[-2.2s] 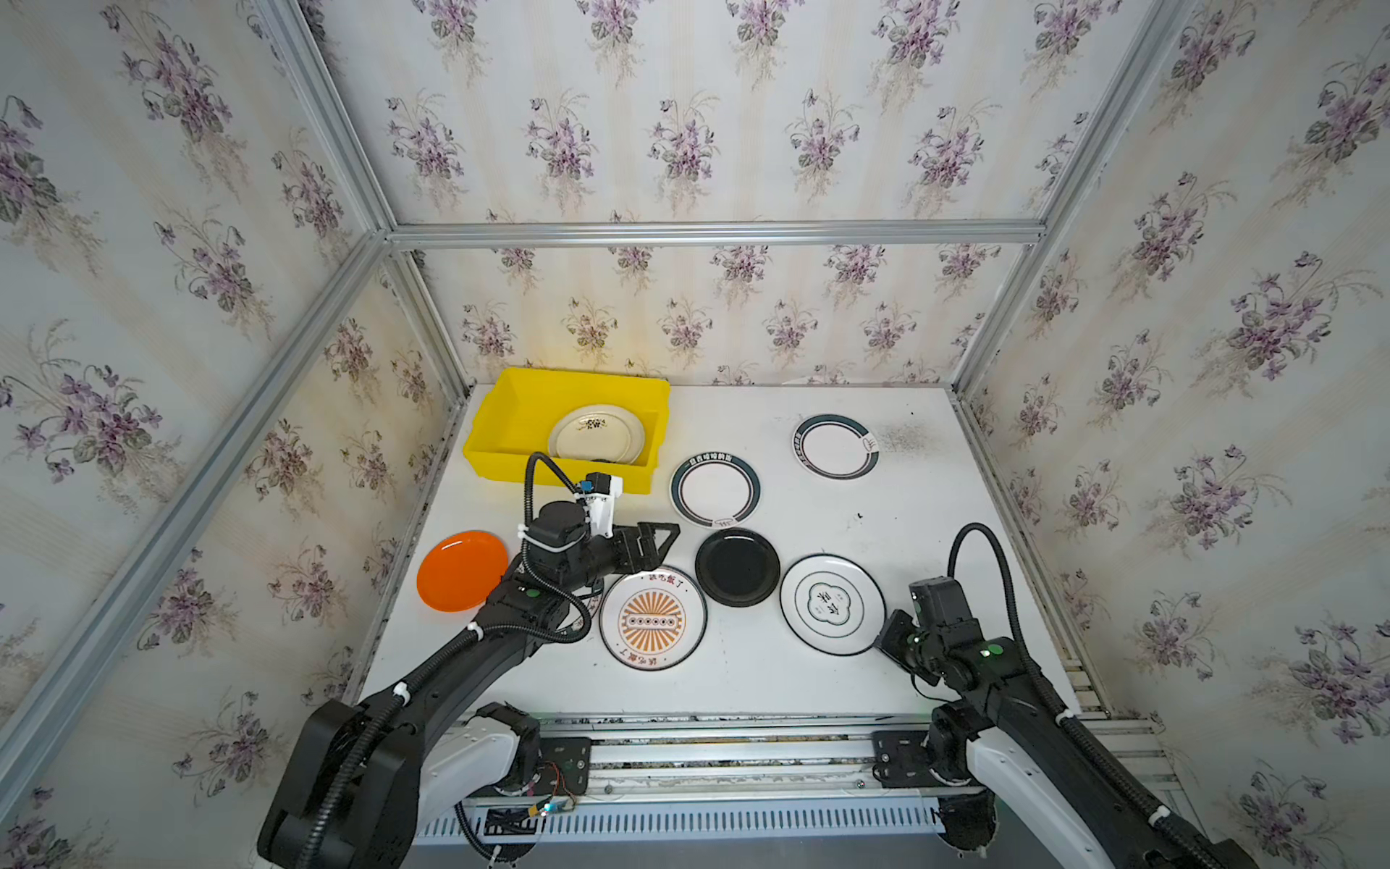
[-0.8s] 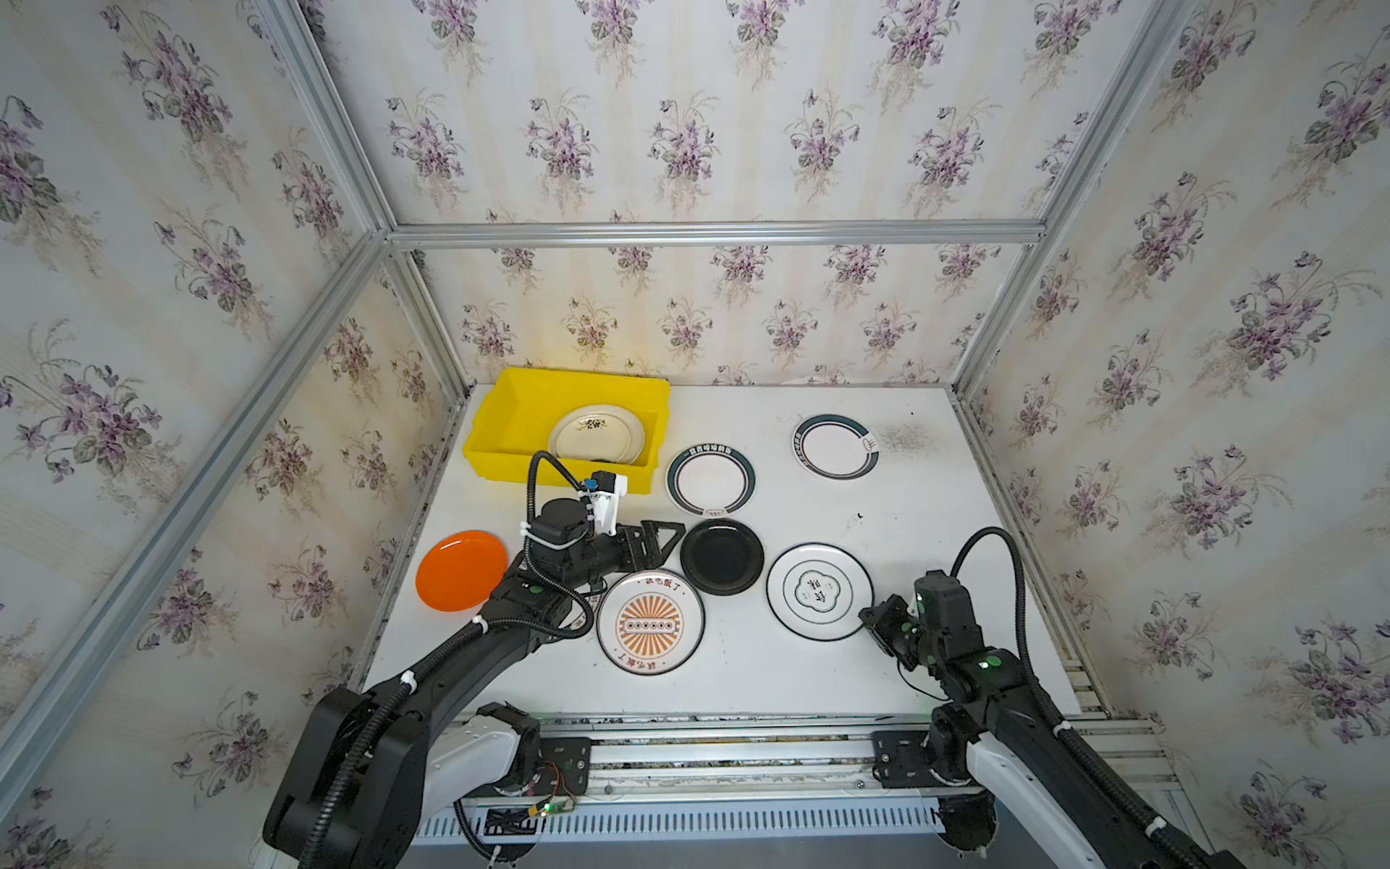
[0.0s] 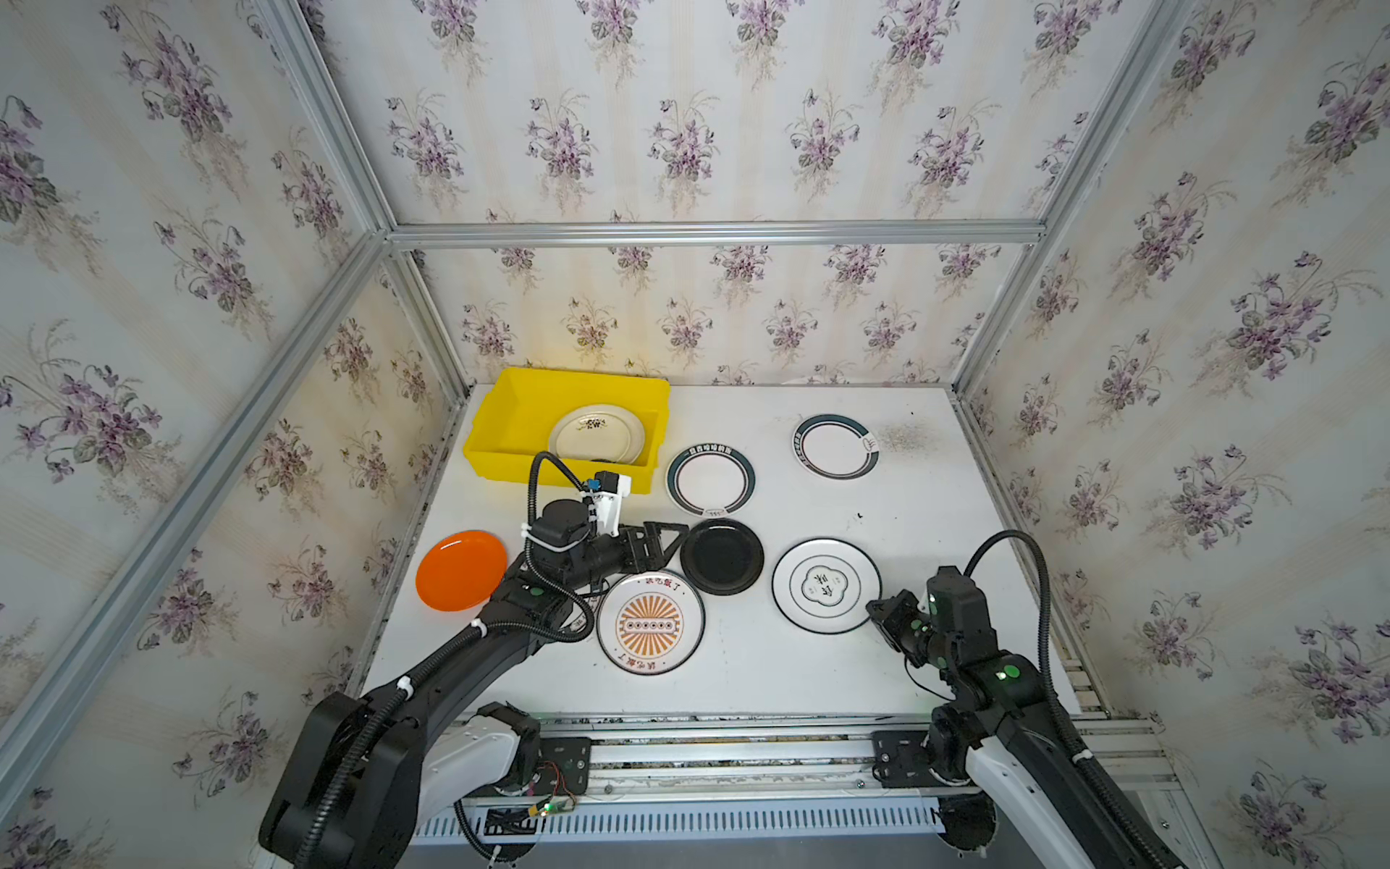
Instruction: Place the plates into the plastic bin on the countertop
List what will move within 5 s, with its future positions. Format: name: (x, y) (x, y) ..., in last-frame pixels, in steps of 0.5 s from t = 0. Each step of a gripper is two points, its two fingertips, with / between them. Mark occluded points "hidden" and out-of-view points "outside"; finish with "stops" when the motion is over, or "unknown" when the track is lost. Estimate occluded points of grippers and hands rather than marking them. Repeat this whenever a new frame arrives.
white plate with thin dark rings: (827, 584) (823, 563) (800, 550) (774, 545) (743, 551) (738, 550) (737, 551) (724, 531) (688, 484) (626, 418) (611, 402)
robot's left gripper: (653, 531)/(687, 530) (644, 526)/(681, 528) (671, 533)/(706, 538) (689, 544)/(719, 547) (701, 548)/(719, 548) (707, 547)/(714, 546) (711, 545)/(714, 545) (699, 530)/(702, 530) (662, 484)/(666, 484) (600, 418)/(604, 417) (572, 388)/(576, 387)
robot's right gripper: (868, 605)/(870, 608) (865, 583)/(867, 585) (853, 562)/(855, 564) (811, 563)/(813, 565) (784, 562)/(786, 564) (781, 561)/(783, 563) (773, 551)/(793, 566) (784, 543)/(812, 564) (800, 560)/(827, 580) (793, 576)/(824, 588) (803, 581)/(837, 586)

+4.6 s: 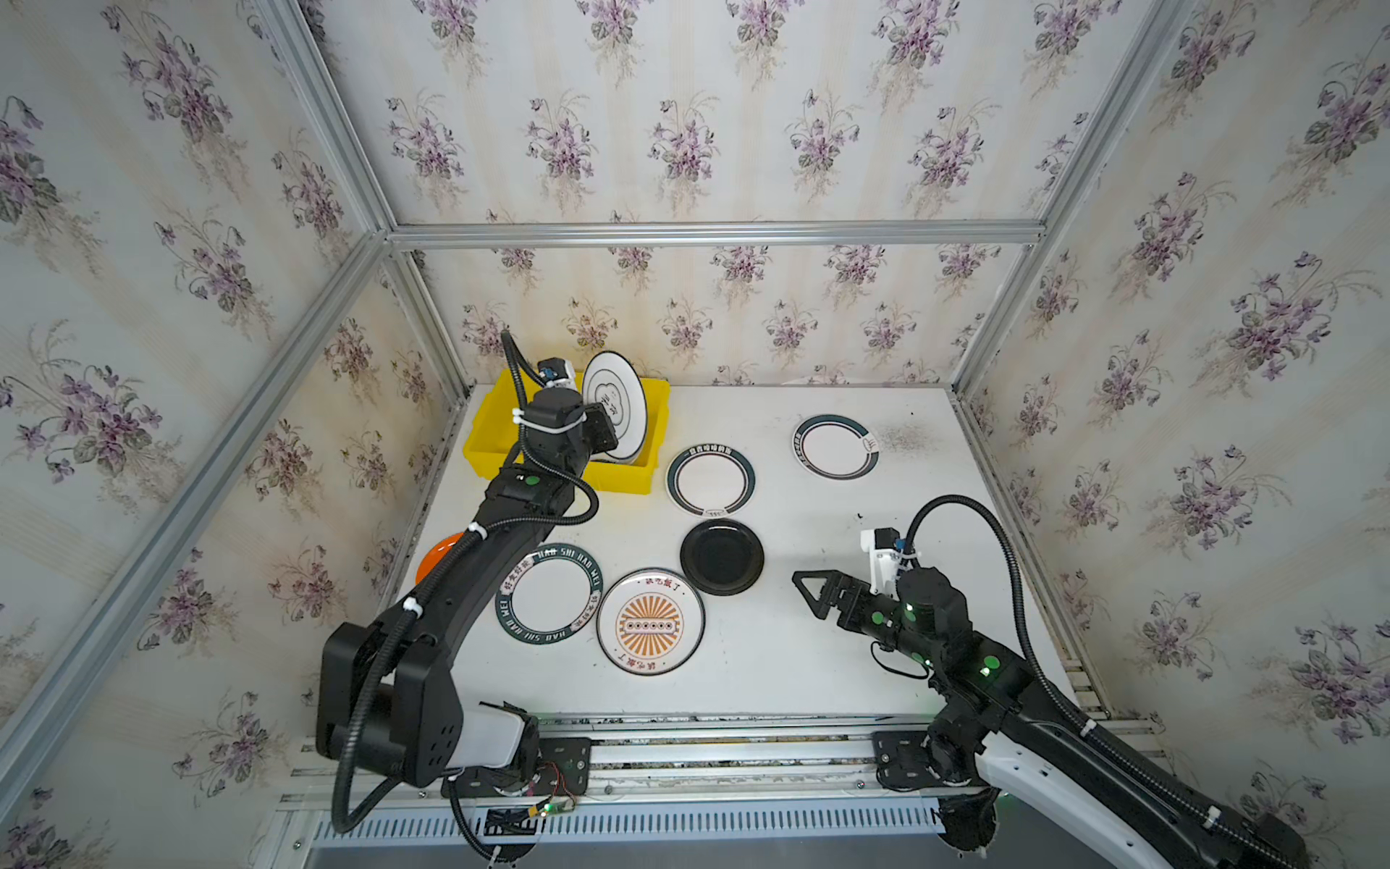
white plate with thin dark rings: (612, 404) (610, 401) (609, 398) (606, 408) (606, 425) stops
robot's left gripper: (591, 407)/(595, 406) (579, 389)/(583, 388) (589, 391)/(593, 389) (590, 407)/(594, 405) (571, 423)/(614, 408) (557, 420)/(603, 404) (562, 431)/(611, 411) (620, 504)/(670, 498) (630, 541)/(678, 545) (636, 544)/(682, 553) (644, 545)/(687, 554)
robot's right gripper: (794, 576)/(825, 587) (805, 583)/(841, 585) (810, 596)/(853, 588) (813, 595)/(857, 589) (810, 589)/(855, 584) (809, 585)/(855, 581) (820, 586)/(862, 582) (816, 584)/(857, 579) (802, 562)/(850, 556) (848, 501)/(888, 523) (852, 470)/(880, 495)

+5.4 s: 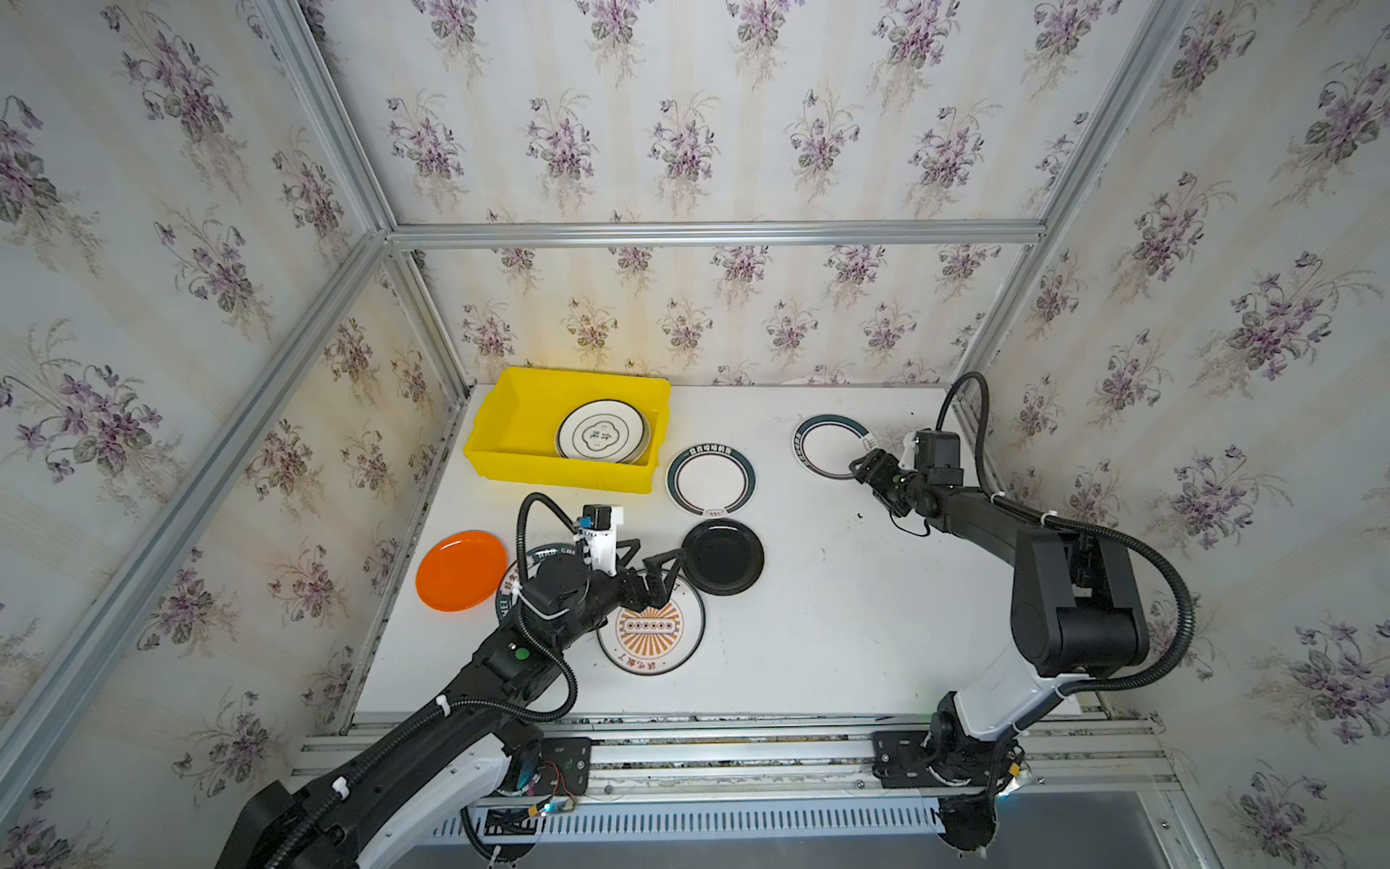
white plate with green and red rim: (836, 445) (836, 445) (836, 445) (830, 441) (830, 441) (830, 441) (827, 441) (825, 437) (825, 452) (824, 467) (814, 476)
robot's right gripper: (852, 464)/(875, 487) (852, 474)/(864, 487) (855, 478)/(864, 488) (857, 473)/(864, 481) (858, 470)/(867, 481) (859, 458)/(869, 471) (860, 455)/(867, 464) (860, 451)/(862, 454) (859, 451)/(861, 453) (856, 478)/(859, 480) (852, 483)/(855, 485)

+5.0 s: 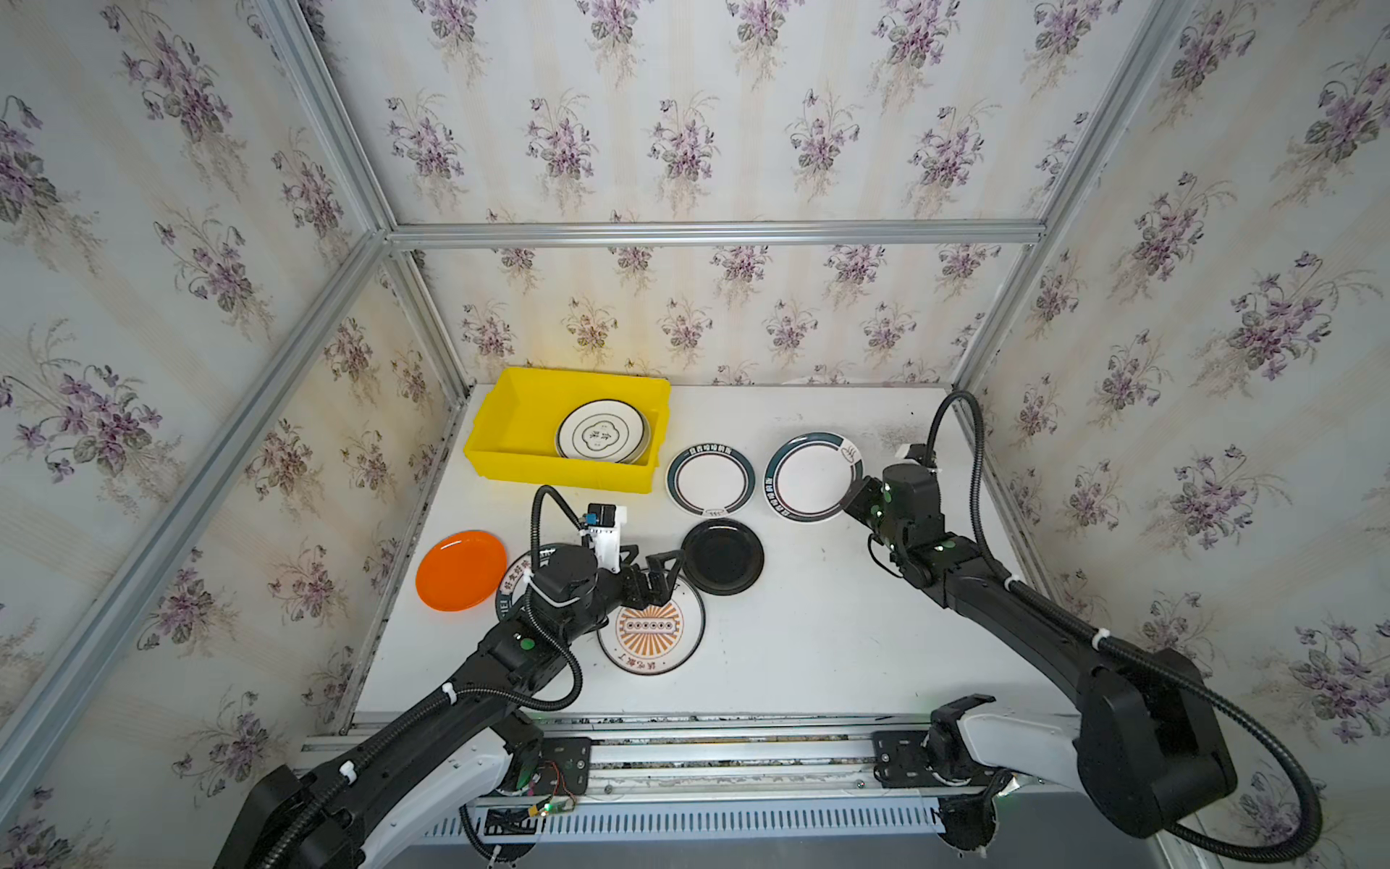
white plate with green and red rim: (814, 476) (786, 504) (747, 515) (736, 535) (724, 540) (718, 540) (714, 539) (701, 527) (656, 470) (611, 412) (604, 408)
robot's left gripper: (639, 548)/(683, 554) (642, 550)/(687, 558) (658, 552)/(700, 564) (668, 554)/(708, 567) (680, 557)/(704, 566) (684, 557)/(696, 560) (691, 553)/(694, 554) (674, 548)/(677, 549) (597, 459)/(600, 458) (584, 408)/(587, 406) (588, 425)/(591, 423)
robot's right gripper: (852, 483)/(855, 485) (831, 505)/(834, 506) (792, 508)/(795, 509) (788, 531)/(790, 532) (774, 534)/(777, 535) (759, 536)/(762, 537) (743, 538)/(766, 543) (764, 530)/(795, 531) (788, 546)/(821, 545) (806, 559)/(839, 558) (817, 564)/(849, 566)

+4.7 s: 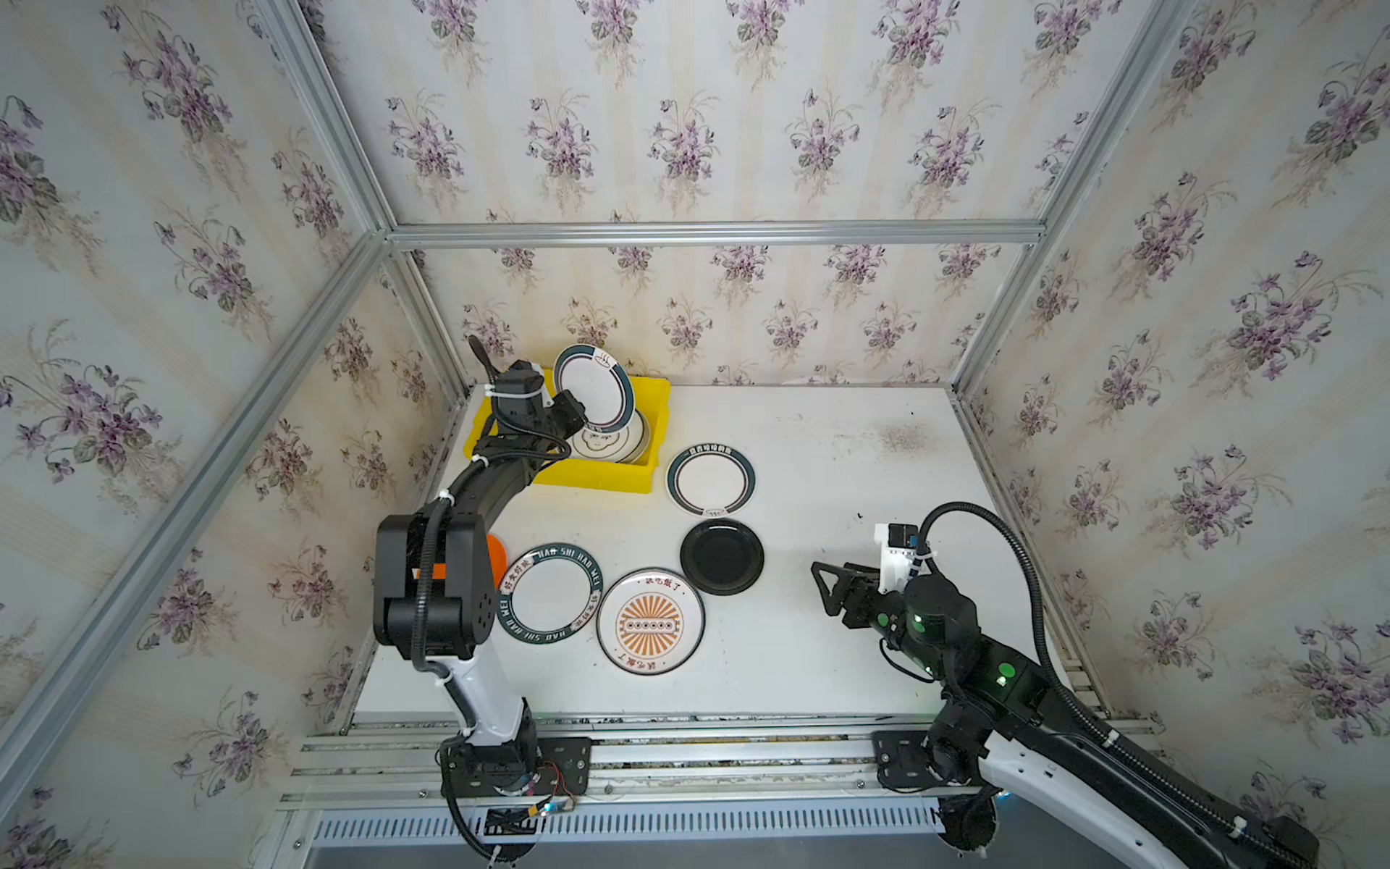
white plate with green and red rim: (593, 389) (605, 416) (601, 426) stops
black plate: (721, 556) (721, 556) (721, 556) (721, 556) (721, 556) (721, 556) (721, 556) (720, 556) (719, 556) (739, 554) (773, 551)
robot's left gripper: (581, 407)/(583, 405) (588, 433)/(591, 431) (580, 443)/(622, 424) (568, 450)/(615, 431) (585, 505)/(636, 493) (579, 562)/(628, 559) (602, 567)/(647, 567) (616, 563)/(659, 570) stops
robot's right gripper: (813, 566)/(844, 566) (816, 567)/(849, 568) (819, 573)/(852, 574) (808, 585)/(843, 586) (771, 590)/(803, 591) (740, 578)/(768, 580) (746, 563)/(771, 567) (751, 566)/(773, 572) (750, 560)/(759, 564) (763, 560)/(766, 561) (805, 552)/(808, 553)

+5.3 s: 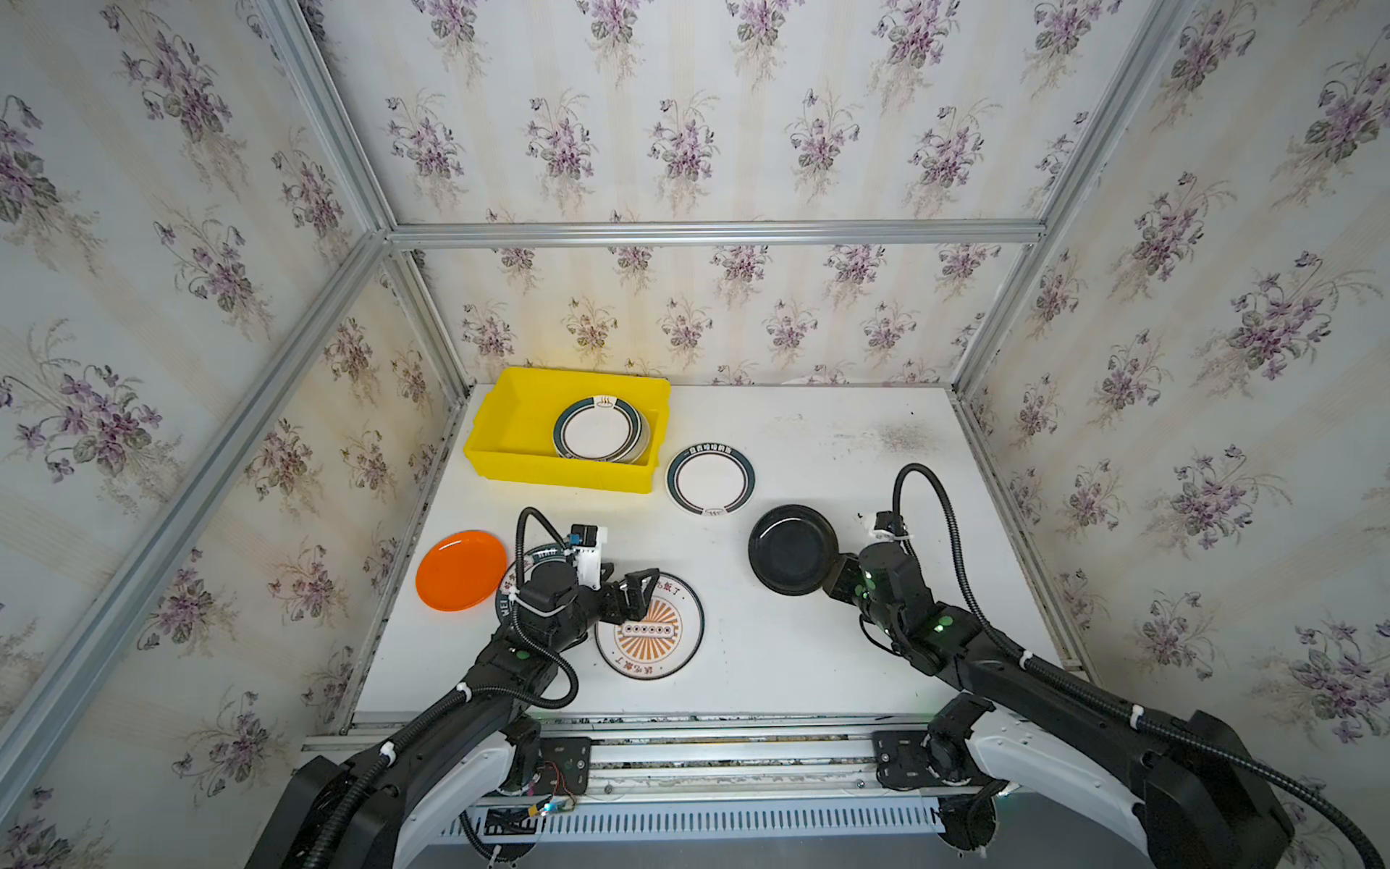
black plate: (793, 550) (789, 547) (786, 545) (784, 545) (784, 547) (784, 547) (784, 548) (777, 541) (740, 496) (690, 456) (628, 433)
robot's left gripper: (615, 567)/(658, 574) (622, 569)/(663, 572) (674, 539)/(711, 547) (710, 541)/(740, 550) (742, 546)/(755, 551) (755, 546)/(756, 546) (755, 545)/(758, 546) (750, 543)/(753, 543) (718, 507)/(721, 507) (656, 445)/(659, 444) (583, 426)/(586, 425)
robot's right gripper: (830, 557)/(833, 558) (836, 560)/(839, 561) (821, 557)/(824, 558) (825, 555)/(828, 556) (823, 557)/(825, 558) (820, 561)/(823, 562) (818, 561)/(824, 563) (806, 548)/(835, 561) (814, 546)/(846, 558) (819, 540)/(852, 556) (832, 543)/(865, 560)

